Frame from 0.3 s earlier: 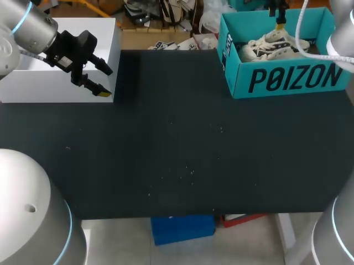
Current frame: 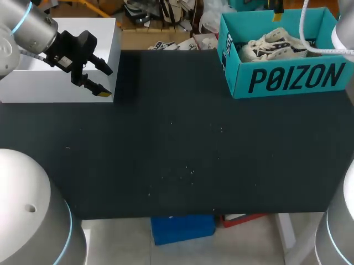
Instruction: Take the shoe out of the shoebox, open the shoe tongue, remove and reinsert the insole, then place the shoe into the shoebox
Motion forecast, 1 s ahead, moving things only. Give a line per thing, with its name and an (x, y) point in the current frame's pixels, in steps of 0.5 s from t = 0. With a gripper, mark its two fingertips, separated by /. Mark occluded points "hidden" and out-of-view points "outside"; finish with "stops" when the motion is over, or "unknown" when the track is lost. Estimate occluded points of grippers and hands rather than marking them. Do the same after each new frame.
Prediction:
robot's right gripper: (275, 19)/(270, 8) (268, 15)/(268, 5) (273, 39)/(271, 33)

